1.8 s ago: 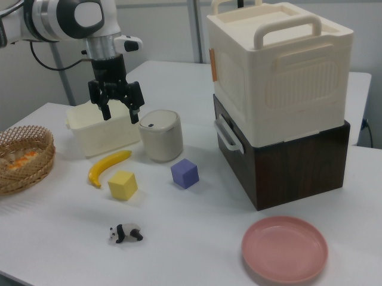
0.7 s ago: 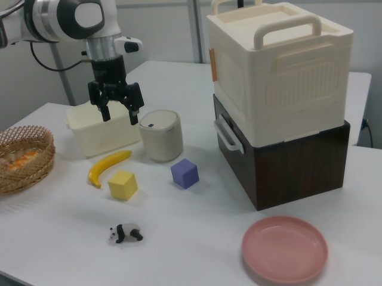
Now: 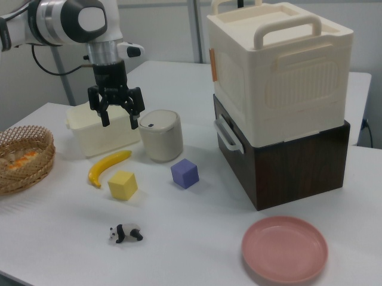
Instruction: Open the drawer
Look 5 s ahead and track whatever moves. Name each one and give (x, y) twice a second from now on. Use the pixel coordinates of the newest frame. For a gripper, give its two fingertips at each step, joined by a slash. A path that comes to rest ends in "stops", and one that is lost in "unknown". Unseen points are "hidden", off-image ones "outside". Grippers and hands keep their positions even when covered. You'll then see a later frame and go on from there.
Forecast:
wooden drawer with white handle: (260, 133) (260, 133) (260, 133) (260, 133) (260, 133) (258, 134) (252, 136) (247, 137) stops
gripper: (133, 128)/(107, 126) (159, 117)/(130, 121) (198, 112)/(173, 122) (221, 123)/(200, 135) (228, 133)/(210, 143) (226, 137)/(217, 143) (220, 136)/(215, 139) (195, 137)/(191, 140) (164, 139)/(161, 141) (149, 137)/(144, 139) (195, 135)/(186, 140)

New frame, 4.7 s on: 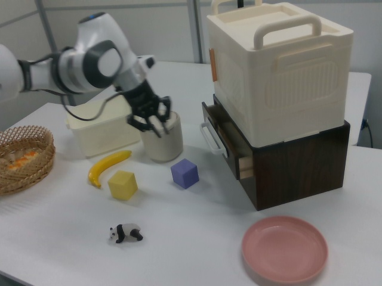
wooden drawer with white handle: (247, 137) (247, 137) (247, 137) (248, 137) (248, 137) (247, 137) (246, 137) (246, 138) (242, 139) (230, 142) (222, 144)
gripper: (165, 133)/(159, 136) (205, 134)/(196, 139) (215, 132)/(207, 137) (215, 132)/(207, 137) (216, 127)/(208, 132) (211, 132)/(203, 137) (208, 138)/(201, 142) (207, 139)/(204, 140) (207, 139)/(204, 140) (193, 142)/(190, 144) (173, 143)/(171, 144)

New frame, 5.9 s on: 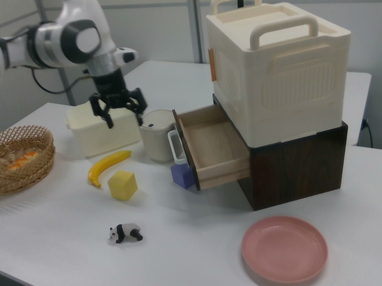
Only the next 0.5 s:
gripper: (140, 125)/(112, 128) (127, 127)/(103, 126)

